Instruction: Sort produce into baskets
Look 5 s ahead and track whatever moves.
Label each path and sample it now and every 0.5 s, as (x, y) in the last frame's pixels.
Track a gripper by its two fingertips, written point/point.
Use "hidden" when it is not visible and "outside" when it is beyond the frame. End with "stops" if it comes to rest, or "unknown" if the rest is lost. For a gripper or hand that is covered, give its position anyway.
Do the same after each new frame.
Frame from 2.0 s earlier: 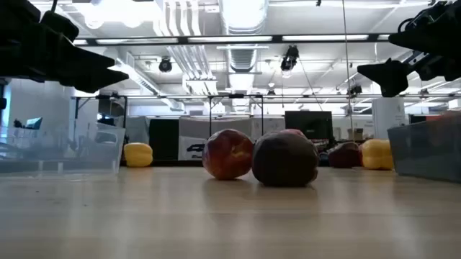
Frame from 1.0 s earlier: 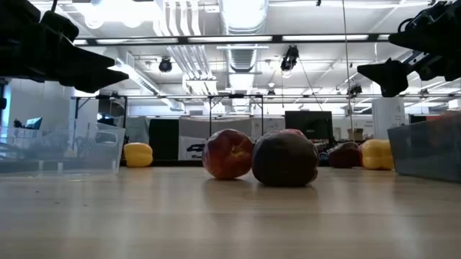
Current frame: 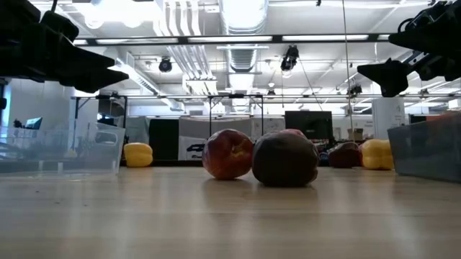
red nectarine: (228, 154) (228, 154) (228, 154) (228, 154) (228, 154) (228, 154) (228, 154) (228, 154) (228, 154) (218, 153) (207, 152)
robot's left gripper: (126, 75)/(113, 64) (126, 75)/(113, 64) (126, 75)/(113, 64) outside outside outside (187, 87)/(212, 68) (182, 121)/(220, 104) (199, 152)/(238, 132) (211, 166)/(250, 147) (203, 158)/(239, 145)

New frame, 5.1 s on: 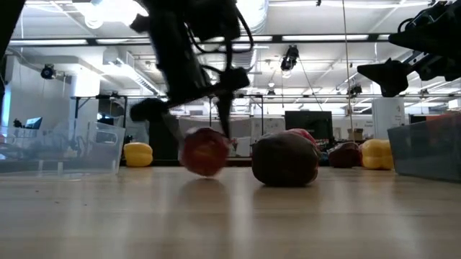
red nectarine: (205, 152) (126, 67) (54, 99) (39, 136) (42, 150) stops
dark avocado: (285, 159) (285, 159) (285, 159) (285, 159) (285, 159) (285, 159) (285, 159) (285, 159) (285, 159) (285, 159) (253, 137)
robot's left gripper: (187, 149)/(224, 138) (118, 73)/(143, 62) (55, 103)/(75, 102) (41, 129)/(65, 132) (39, 125)/(63, 128) (124, 45)/(133, 27) (149, 48)/(146, 17) (127, 51)/(115, 23) (115, 60)/(103, 29) (113, 68)/(100, 39) (115, 57)/(101, 26)
robot's right gripper: (391, 49)/(360, 75) (390, 11)/(359, 46) outside/(356, 32) outside outside (257, 20)/(276, 52) (305, 93)/(319, 116) (281, 102)/(293, 114) (276, 125)/(278, 128) (282, 176)/(283, 172) (244, 147)/(253, 151)

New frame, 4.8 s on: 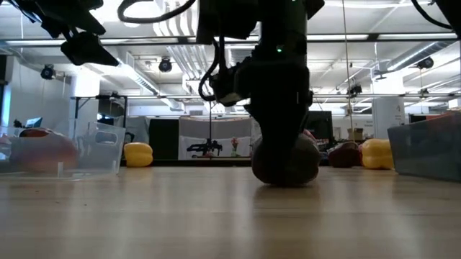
dark avocado: (285, 159) (205, 104) (193, 138) (186, 158) (187, 158) (187, 158) (187, 158) (178, 137) (152, 115) (118, 133) (85, 152)
robot's left gripper: (116, 62)/(103, 33) (111, 44)/(97, 10) (102, 51)/(92, 15) (109, 59)/(108, 29) (137, 87)/(132, 69) (180, 112)/(172, 110) (198, 142)/(196, 145) (193, 161)/(192, 165) (136, 99)/(133, 95) (81, 124)/(90, 122) (81, 132)/(101, 131)
robot's right gripper: (274, 175)/(279, 172) (185, 105)/(201, 117) (166, 143)/(181, 149) (166, 129)/(189, 141) (211, 54)/(231, 73) outside/(268, 15) (262, 5)/(281, 23) (264, 5)/(282, 24) (259, 9)/(276, 23) (243, 17)/(257, 29) (241, 25)/(256, 34)

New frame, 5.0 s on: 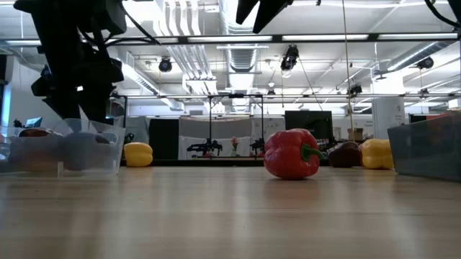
dark red apple: (344, 155) (344, 155) (344, 155) (344, 155) (341, 155) (323, 137) (229, 55) (227, 70) (260, 158) (192, 156) (153, 154)
robot's left gripper: (81, 132)/(101, 131) (114, 84)/(125, 64) (136, 49)/(134, 27) (144, 67)/(151, 50) (152, 84)/(160, 67) (106, 73)/(106, 54) (106, 63)/(98, 34) (116, 1)/outside (113, 0)/outside (139, 53)/(96, 8) (162, 46)/(64, 14)
robot's right gripper: (241, 25)/(256, 34) (263, 58)/(283, 58) (297, 102)/(309, 96) (337, 139)/(343, 133) (348, 161)/(351, 154) (324, 141)/(330, 138) (215, 44)/(233, 73) (225, 78)/(243, 114) (267, 166)/(290, 182) (272, 33)/(302, 86) (316, 9)/(334, 65)

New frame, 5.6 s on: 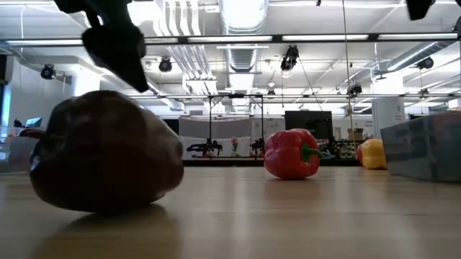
dark red apple: (106, 152) (117, 153) (128, 153) (129, 155) (134, 157) (81, 32) (55, 94) (74, 120) (71, 125) (68, 127) (68, 127)
robot's left gripper: (142, 86)/(124, 27) (145, 101)/(181, 39) (155, 119)/(206, 73) (133, 150)/(184, 124) (112, 186)/(140, 199) (71, 57)/(77, 58) (39, 107)/(53, 110) (63, 128)/(76, 130) (62, 74)/(60, 52) outside outside
robot's right gripper: outside/(427, 18) outside/(410, 18) outside/(416, 15) outside/(436, 10) outside outside outside outside outside outside outside

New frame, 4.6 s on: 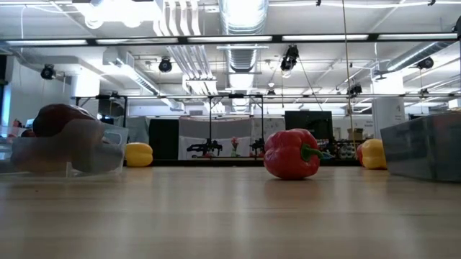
reddish peach: hidden hidden hidden (78, 97) (73, 113) (78, 116) stops
yellow bell pepper: (138, 155) (138, 155) (138, 155) (138, 155) (138, 155) (138, 155) (138, 155) (138, 155) (138, 154) (142, 153) (158, 154)
robot's left gripper: outside outside outside (57, 82)/(60, 88) (58, 119)/(71, 131) (67, 102)/(82, 109) (94, 86)/(108, 84) (99, 106)/(117, 113) (107, 132)/(128, 138) (103, 136)/(122, 143) (97, 144)/(112, 153)
robot's right gripper: outside outside outside outside outside/(433, 14) outside outside outside (248, 1)/(254, 26) (275, 13)/(277, 27) (298, 33)/(298, 43)

